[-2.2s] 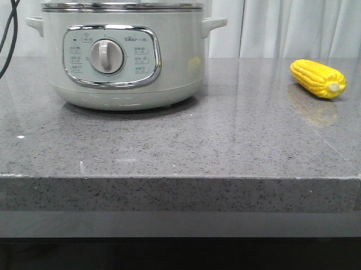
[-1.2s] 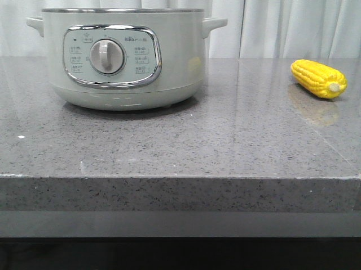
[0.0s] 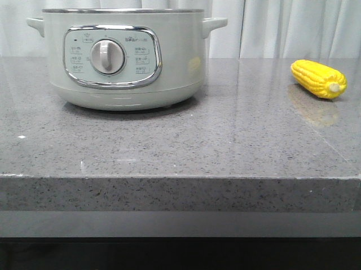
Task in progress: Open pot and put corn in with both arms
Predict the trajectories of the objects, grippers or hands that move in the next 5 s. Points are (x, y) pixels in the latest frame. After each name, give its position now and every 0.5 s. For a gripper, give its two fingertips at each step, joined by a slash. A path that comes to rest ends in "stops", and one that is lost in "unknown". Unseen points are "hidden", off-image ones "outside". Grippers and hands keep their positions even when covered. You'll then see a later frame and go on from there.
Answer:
yellow corn cob: (319, 79) (319, 79) (319, 79) (319, 79) (319, 77) (320, 69) hidden hidden hidden hidden hidden
robot's right gripper: outside outside (335, 29)/outside (309, 64)/(345, 63) (310, 82)/(338, 81) (321, 59)/(348, 58) outside outside outside outside/(166, 1) (144, 3)/(172, 4)

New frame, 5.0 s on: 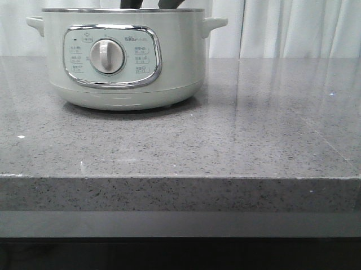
robot's right gripper: (144, 3)/(172, 4) outside outside outside outside stops

